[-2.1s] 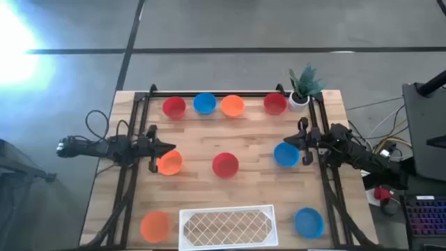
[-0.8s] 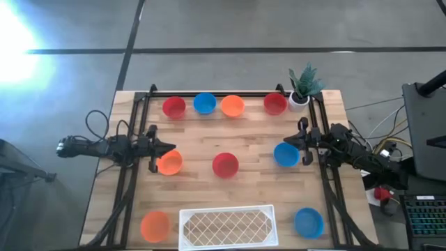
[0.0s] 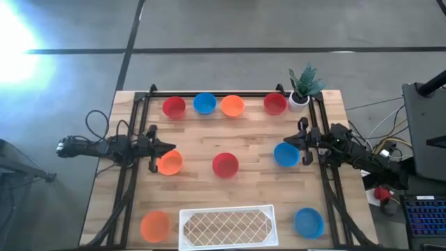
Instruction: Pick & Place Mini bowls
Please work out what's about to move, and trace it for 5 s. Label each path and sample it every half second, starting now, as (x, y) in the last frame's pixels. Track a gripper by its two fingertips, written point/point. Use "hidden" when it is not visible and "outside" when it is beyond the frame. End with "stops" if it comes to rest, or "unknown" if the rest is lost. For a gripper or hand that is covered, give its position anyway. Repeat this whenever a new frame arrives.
robot's right gripper: (283, 140)/(283, 140) (283, 140)/(283, 140) (283, 140)/(283, 140) (284, 139)/(284, 139) (295, 132)/(295, 132) (301, 119)/(301, 119) (302, 117)/(302, 117) (293, 122)/(293, 122) (294, 129)/(294, 129) (294, 133)/(294, 133) (291, 138)/(294, 136)

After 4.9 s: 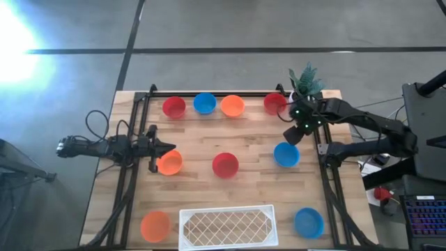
blue mini bowl: (286, 154) (286, 154) (286, 154) (286, 154) (286, 154) (286, 154) (285, 154) (284, 155) (284, 155) (281, 153) (276, 147)
robot's right gripper: (291, 137)/(294, 135) (291, 139)/(294, 137) (290, 143)/(292, 141) (287, 143)/(289, 141) (286, 145)/(288, 143) (287, 146)/(289, 144) (287, 146)/(289, 144) (288, 146)/(289, 144) (287, 144)/(289, 142) (285, 144)/(286, 143) (282, 139)/(282, 139)

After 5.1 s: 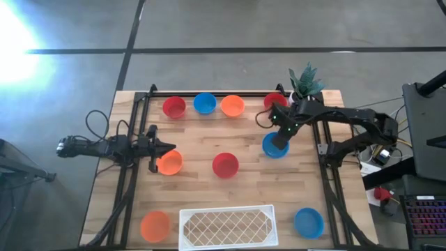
blue mini bowl: (275, 145) (275, 142) (272, 169) (267, 199) (261, 220) (259, 227) stops
robot's right gripper: (282, 136)/(282, 136) (282, 134)/(282, 134) (278, 159)/(278, 159) (272, 189)/(272, 189) (263, 207)/(263, 207) (264, 213)/(264, 213) (266, 212)/(266, 212) (265, 214)/(266, 211) (262, 216)/(262, 211) (247, 181)/(247, 178) (247, 159)/(247, 158)

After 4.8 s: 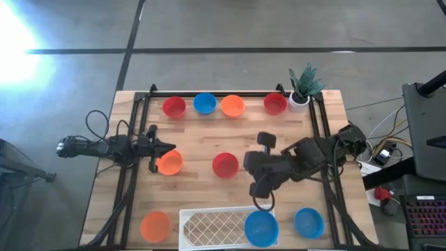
robot's left gripper: (176, 148)/(176, 148) (175, 147)/(175, 147) (175, 140)/(175, 140) (176, 135)/(176, 135) (173, 139)/(174, 139) (177, 147)/(179, 150) (181, 157)/(183, 160) (180, 160)/(182, 163) (179, 163)/(181, 167) (178, 161)/(181, 164) (175, 162)/(177, 165)
robot's right gripper: (245, 164)/(245, 164) (252, 152)/(252, 152) (264, 137)/(264, 137) (265, 138)/(265, 138) (263, 141)/(263, 141) stops

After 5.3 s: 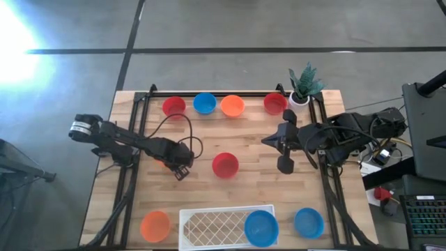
orange mini bowl: (168, 155) (178, 147) (193, 147) (207, 163) (213, 187) (217, 200) (222, 213) (225, 222) (227, 225) stops
robot's left gripper: (176, 164)/(176, 164) (185, 159)/(185, 159) (195, 158)/(195, 158) (203, 178)/(203, 178) (202, 203)/(202, 203) (207, 215)/(207, 215) (210, 226)/(210, 226) (214, 234)/(214, 234) (215, 239)/(214, 239) (216, 240)/(215, 240) (219, 236)/(216, 239)

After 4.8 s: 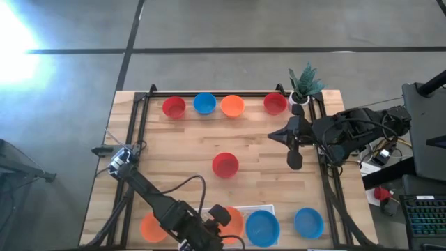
robot's left gripper: (218, 237)/(216, 240) (218, 235)/(216, 237) (220, 211)/(218, 214) (216, 190)/(215, 194) (206, 171)/(206, 174) (204, 170)/(204, 173) (214, 189)/(214, 192) (219, 196)/(218, 199) (218, 205)/(217, 208) (218, 209)/(217, 212) (210, 176)/(211, 179)

